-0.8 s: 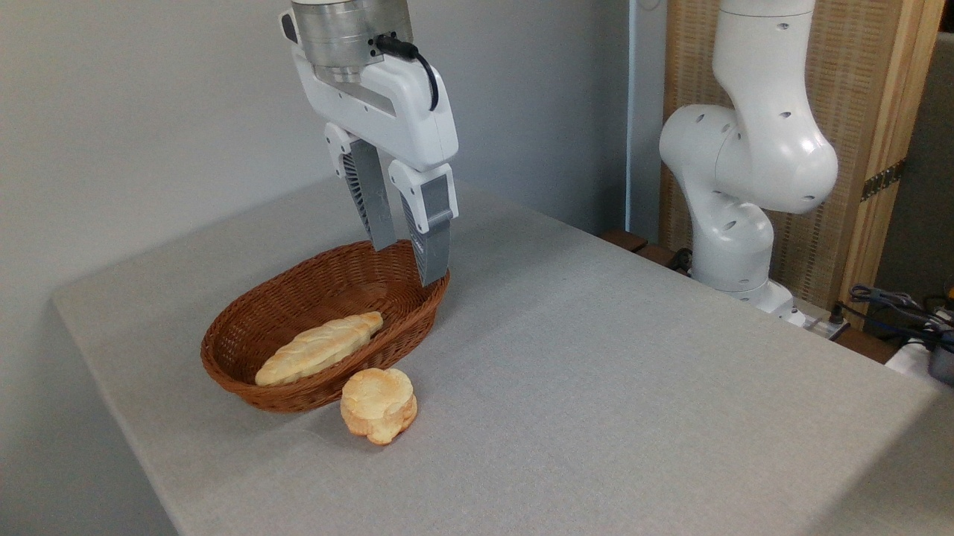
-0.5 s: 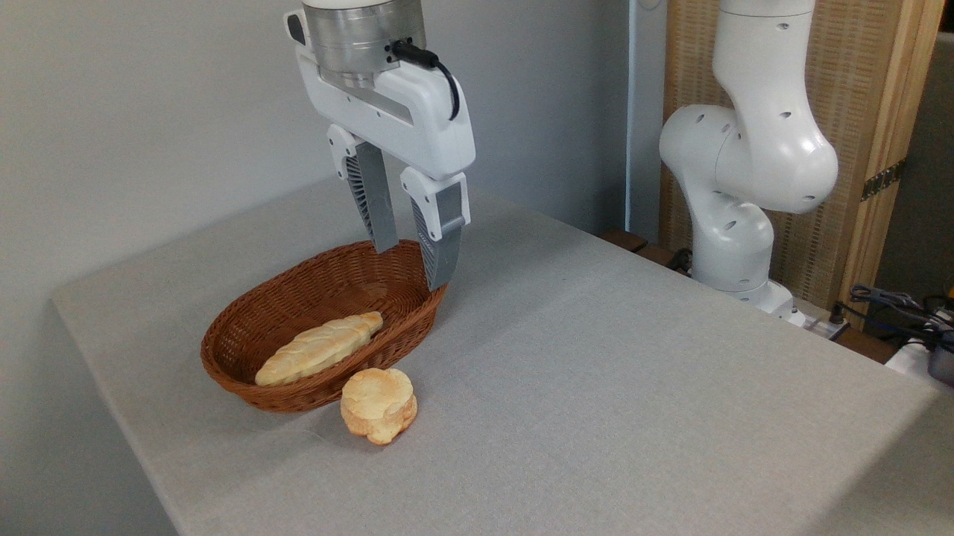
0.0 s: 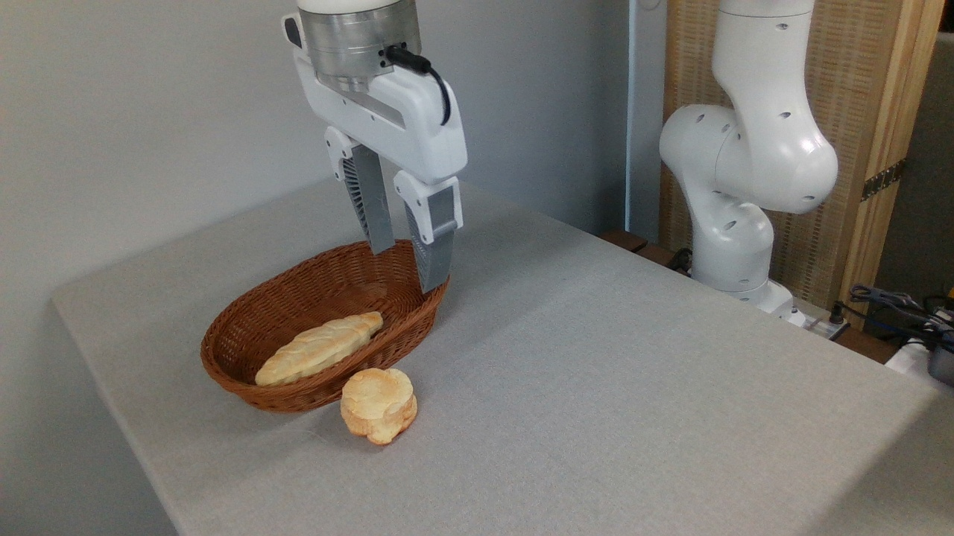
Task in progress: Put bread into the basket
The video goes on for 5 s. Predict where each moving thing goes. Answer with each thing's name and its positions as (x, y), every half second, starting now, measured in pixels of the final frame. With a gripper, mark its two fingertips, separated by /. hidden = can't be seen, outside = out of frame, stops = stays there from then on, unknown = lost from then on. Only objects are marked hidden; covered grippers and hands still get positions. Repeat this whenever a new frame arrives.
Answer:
round golden bread bun: (379, 405) (379, 405) (379, 405) (380, 405) (395, 390) (400, 386) (386, 355) (358, 305) (331, 256) (313, 228) (306, 304)
robot gripper: (428, 292)/(379, 253) (395, 347)/(389, 302) (365, 399)/(401, 350) (364, 435)/(414, 389) (380, 439)/(432, 393) (401, 428)/(431, 398) (398, 388)/(412, 366) (378, 330)/(381, 309) (358, 272)/(350, 252) (344, 234)/(334, 210) (347, 249)/(324, 204)

